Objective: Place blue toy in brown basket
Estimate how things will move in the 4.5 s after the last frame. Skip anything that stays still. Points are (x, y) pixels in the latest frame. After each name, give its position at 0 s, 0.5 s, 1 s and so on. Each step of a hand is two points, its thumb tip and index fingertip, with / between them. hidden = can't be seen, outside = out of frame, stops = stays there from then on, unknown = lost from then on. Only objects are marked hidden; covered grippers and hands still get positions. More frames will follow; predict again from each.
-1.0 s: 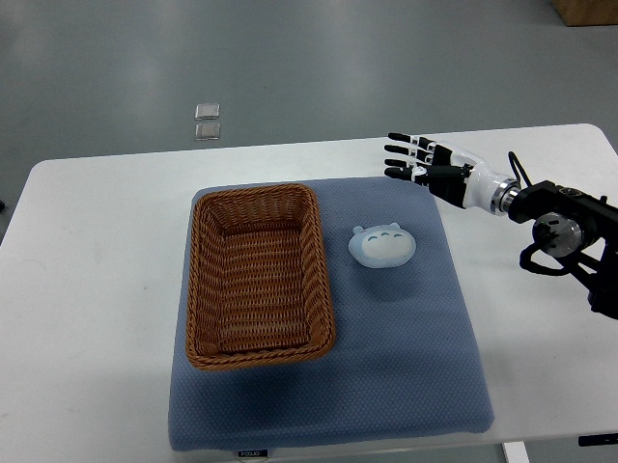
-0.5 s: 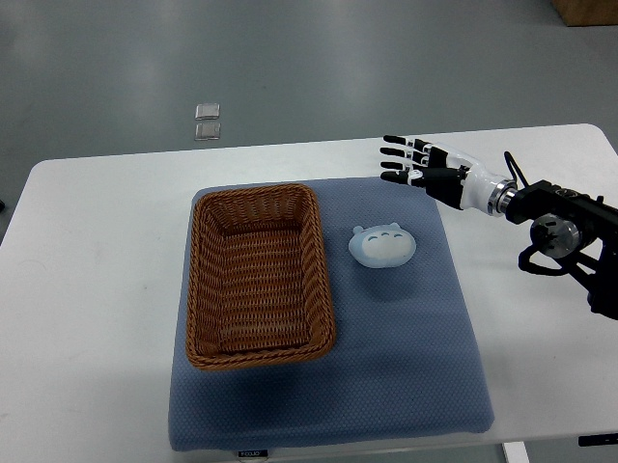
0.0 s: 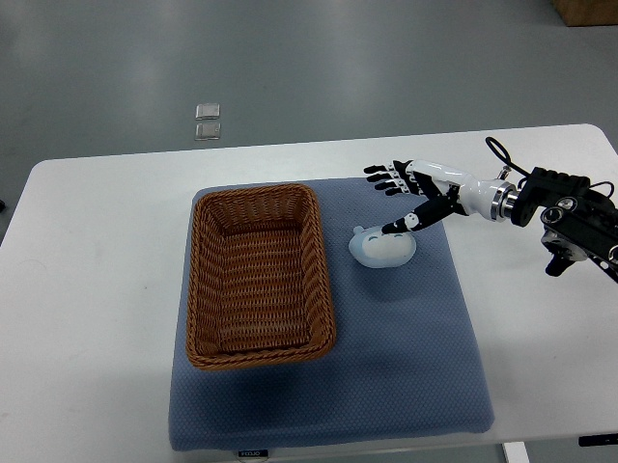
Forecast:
blue plush toy: (382, 246) (382, 246) (382, 246) (375, 232) (363, 210) (318, 218) (249, 248) (241, 267) (236, 297) (237, 301)
robot hand: (383, 230)/(365, 170) (389, 245)/(364, 187) (395, 260)/(363, 203) (389, 248)/(362, 200) (375, 217)/(360, 183) (328, 222)/(316, 194) (258, 251)/(242, 224) (250, 269)/(220, 205) (299, 207)/(294, 147) (343, 182)/(346, 140)

